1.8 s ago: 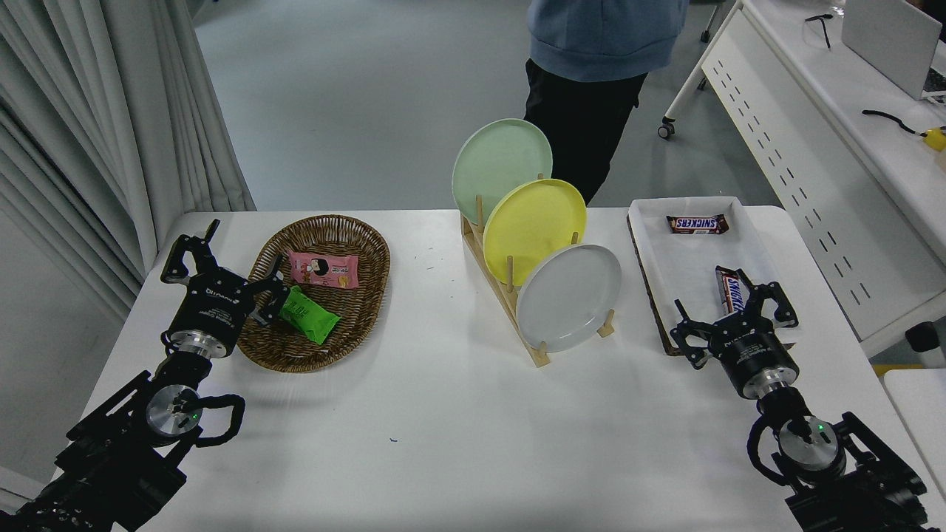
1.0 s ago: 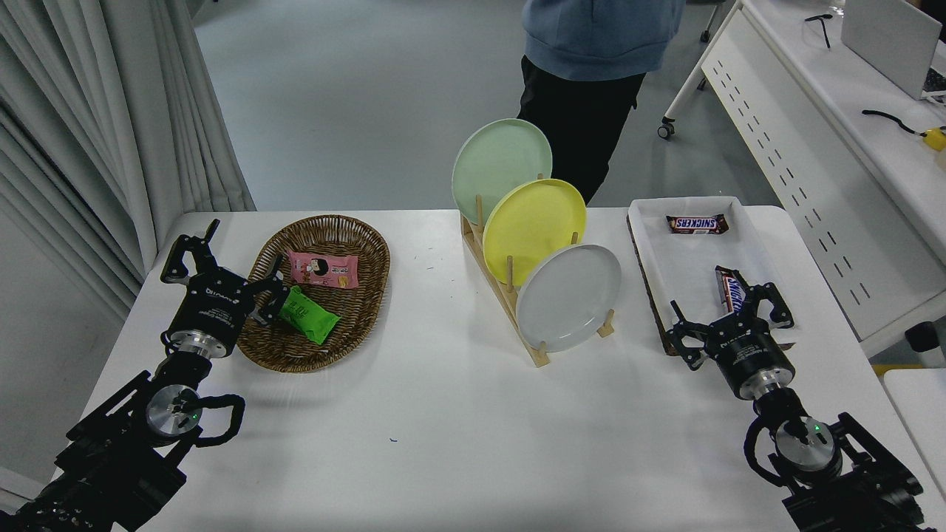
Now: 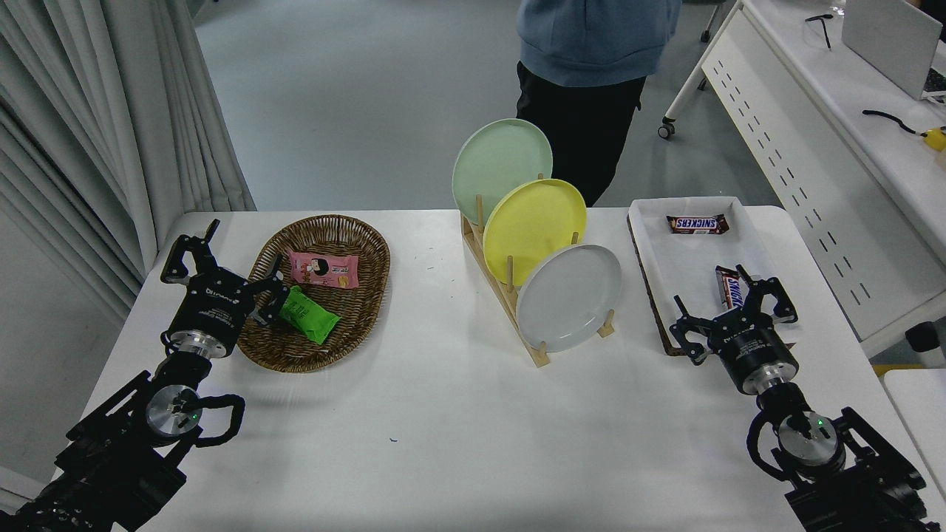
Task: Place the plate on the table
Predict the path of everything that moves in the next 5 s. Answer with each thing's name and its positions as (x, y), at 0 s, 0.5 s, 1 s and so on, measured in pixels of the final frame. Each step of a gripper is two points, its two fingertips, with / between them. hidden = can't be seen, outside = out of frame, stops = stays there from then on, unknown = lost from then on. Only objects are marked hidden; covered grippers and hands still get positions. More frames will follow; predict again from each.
robot's right gripper: (742, 271)/(684, 298) (743, 262)/(686, 290) (709, 242)/(667, 287) (700, 243)/(680, 300) (707, 243)/(700, 302) (712, 216)/(703, 275) (681, 231)/(675, 291) (649, 225)/(649, 285) (623, 208)/(627, 267) (600, 207)/(603, 267) (587, 210)/(589, 271)

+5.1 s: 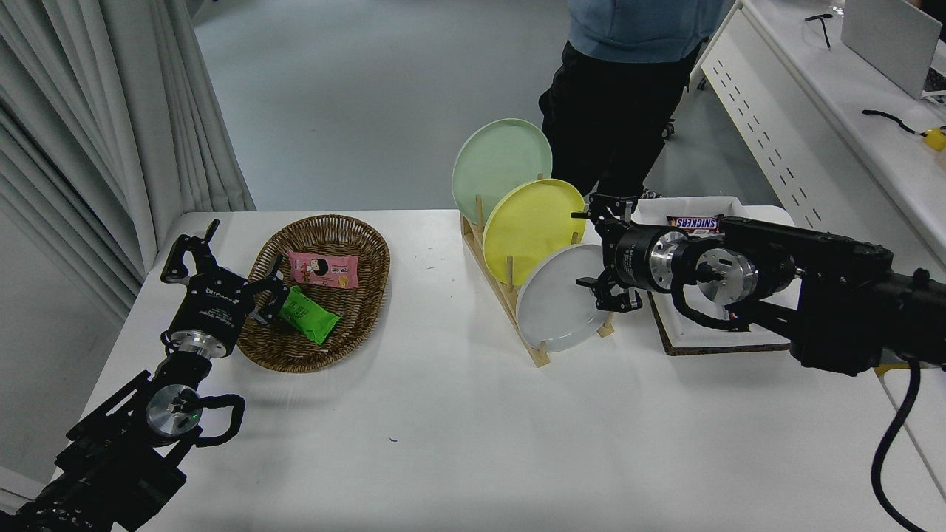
grey plate: (569, 297) (569, 297) (569, 297) (569, 297) (569, 297) (569, 297) (569, 297) (569, 297) (569, 297) (567, 295) (574, 271)
robot's right gripper: (583, 210)/(585, 271) (586, 200)/(589, 259) (571, 200)/(576, 257) (573, 205)/(576, 242) (570, 222)/(573, 248) (565, 233)/(567, 247) (566, 237)/(568, 249) (566, 237)/(568, 245) (567, 241)/(568, 244) (568, 240)/(568, 240) (580, 211)/(580, 211)

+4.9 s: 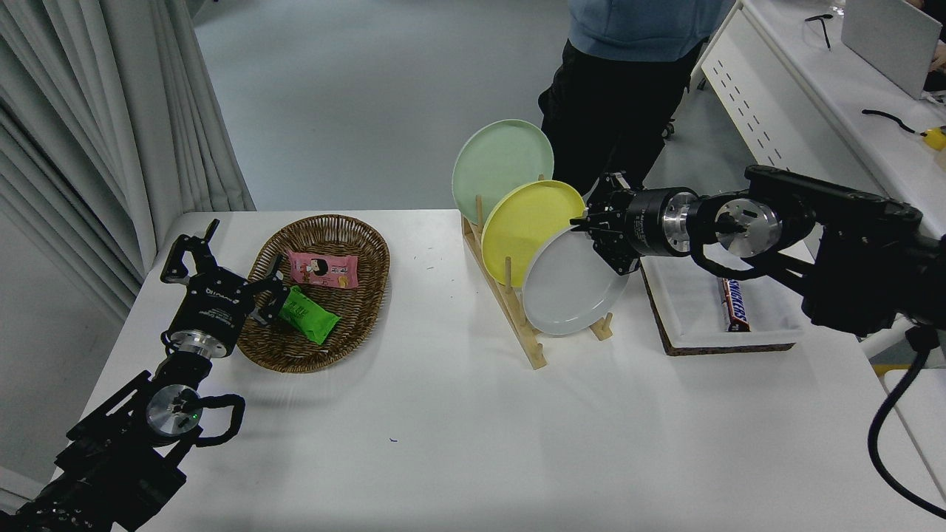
grey plate: (575, 279) (569, 237) (556, 200) (531, 186) (495, 243) (487, 320) (493, 341) (475, 365) (469, 406) (472, 433) (475, 441)
robot's right gripper: (578, 218)/(578, 218) (584, 167)/(584, 167) (587, 120)/(587, 120) (564, 93)/(564, 93) (534, 178)/(534, 178) (523, 260)/(523, 260) (541, 287)/(541, 287) (522, 326)/(522, 326) (517, 384)/(517, 384) (524, 406)/(524, 406) (529, 415)/(529, 415)

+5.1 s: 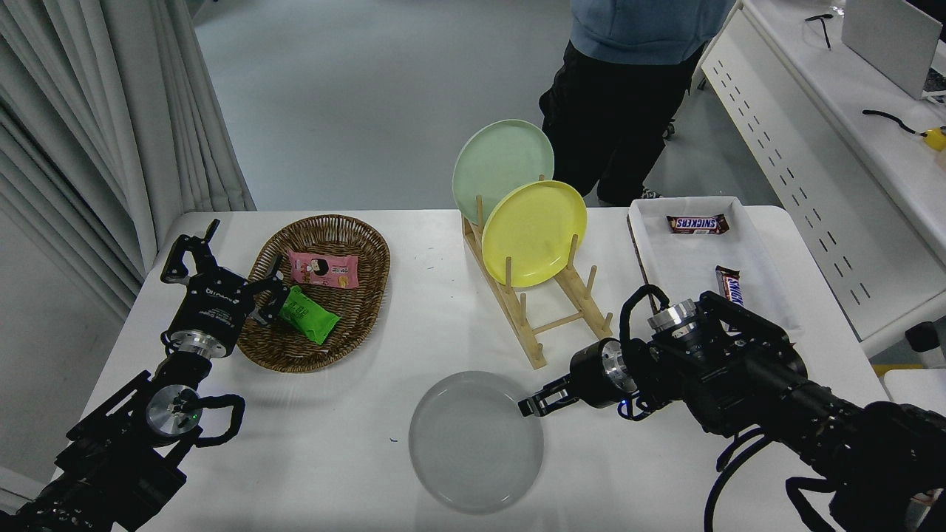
robot's right gripper: (529, 415)/(529, 415) (537, 416)/(537, 416) (562, 405)/(522, 423) (530, 387)/(494, 410) (509, 351)/(481, 391) (507, 237)/(484, 294) (579, 122)/(535, 177) (691, 70)/(628, 120) (763, 127)/(697, 165) (776, 195)/(713, 228) (777, 237)/(715, 264)

